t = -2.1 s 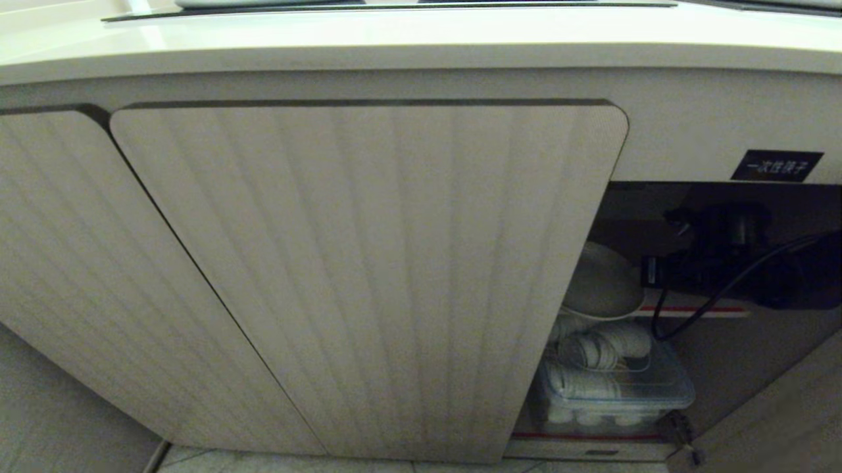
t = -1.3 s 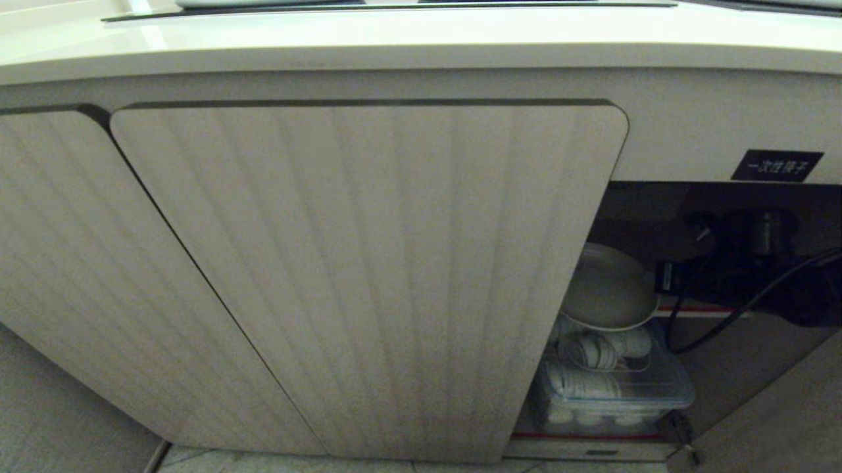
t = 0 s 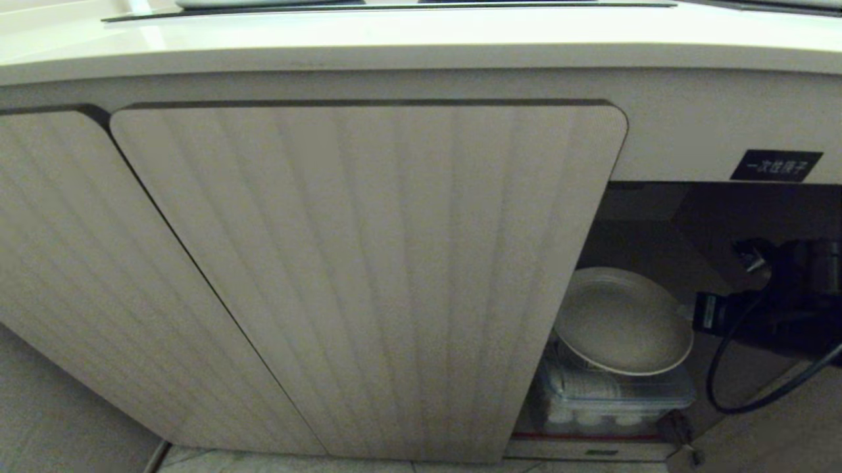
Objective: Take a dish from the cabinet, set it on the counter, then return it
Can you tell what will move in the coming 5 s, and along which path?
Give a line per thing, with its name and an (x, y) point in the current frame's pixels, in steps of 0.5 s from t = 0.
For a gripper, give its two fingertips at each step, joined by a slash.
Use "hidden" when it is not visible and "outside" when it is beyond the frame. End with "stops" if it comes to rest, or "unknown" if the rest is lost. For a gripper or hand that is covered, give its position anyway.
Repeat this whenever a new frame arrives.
cream round plate: (622, 321) (629, 346) (635, 378) (639, 413) (640, 442) (639, 459) (640, 470) stops
robot's right gripper: (680, 314)/(683, 315) (691, 336)/(694, 337) (701, 365)/(704, 366) (708, 405)/(711, 406) (712, 433)/(715, 434) (719, 462)/(722, 463) outside outside outside outside outside

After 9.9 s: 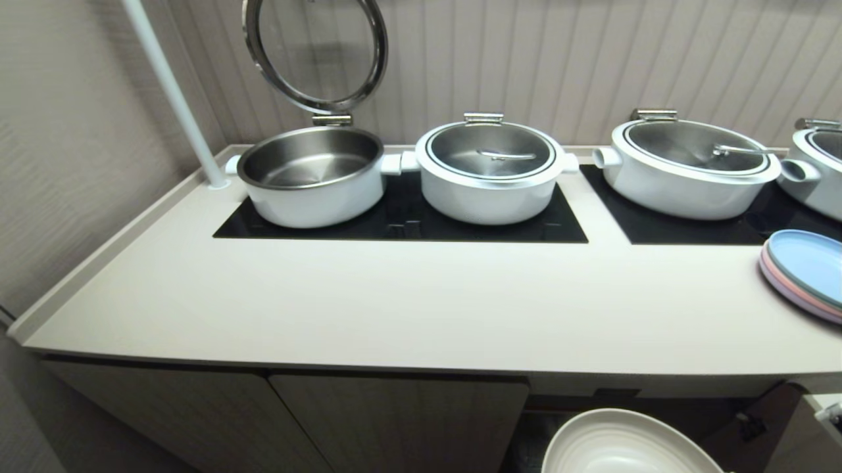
cream round plate: (635, 472) (635, 472) (635, 472) (634, 467) (634, 456) (634, 434) (624, 404) (604, 365) (561, 316) (526, 293) (509, 289)
robot's right gripper: outside outside outside outside (716, 451)/(719, 451) (709, 418)/(712, 418) (695, 379)/(698, 380) (666, 347)/(669, 348) (618, 300)/(621, 300) (569, 280)/(571, 281) (550, 277)/(552, 277)

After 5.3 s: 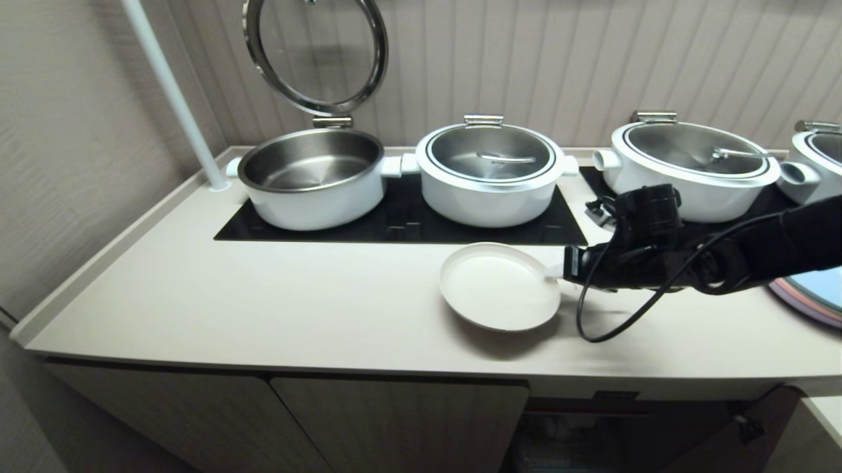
robot's right gripper: (547, 276)/(550, 277) (549, 278)/(551, 278) (550, 279)/(552, 279) (550, 280)/(552, 281) (542, 277)/(560, 281) (538, 271)/(572, 278) (547, 264)/(590, 264) (575, 255)/(605, 254) (636, 230)/(638, 230) (733, 274)/(736, 274) (831, 404)/(835, 404)

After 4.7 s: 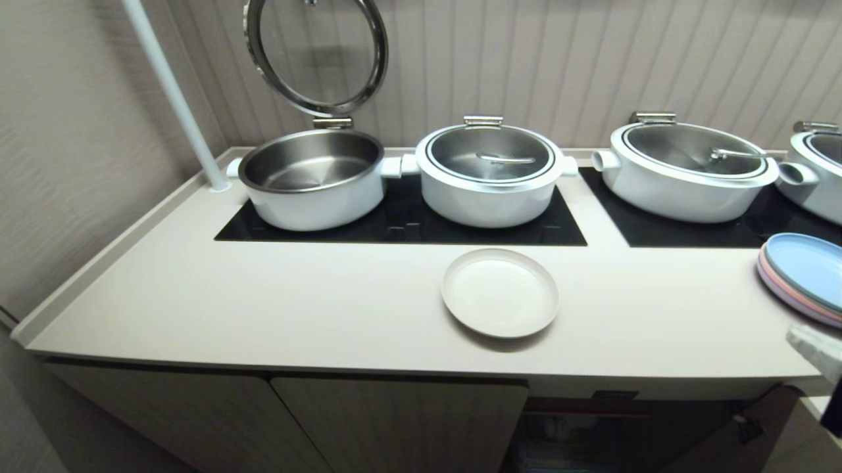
cream round plate: (501, 293) (501, 293) (501, 293) (501, 293) (501, 293) (501, 293) (501, 293) (517, 294) (567, 296) stops
robot's right gripper: (791, 337)/(794, 336) outside outside outside stops

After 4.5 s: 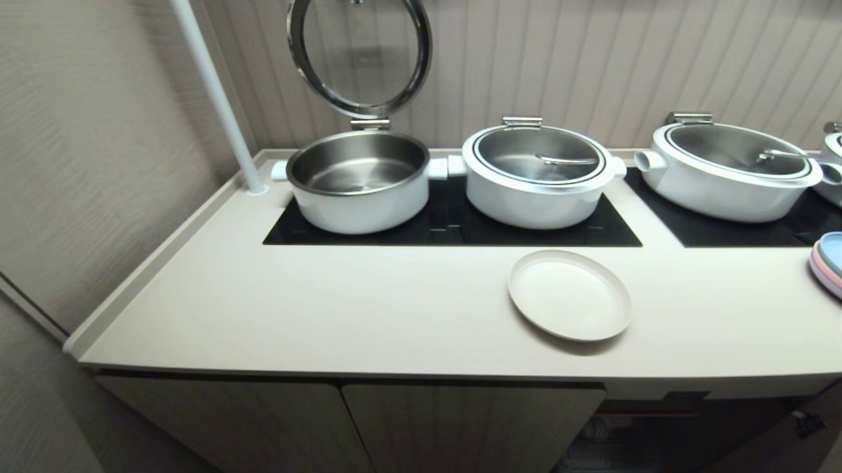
robot's right gripper: outside outside outside outside outside (773, 314)/(776, 315) (703, 288)/(705, 288) (657, 295)/(660, 295) (629, 292)/(631, 292) (624, 288)/(626, 288) (632, 279)/(634, 279)

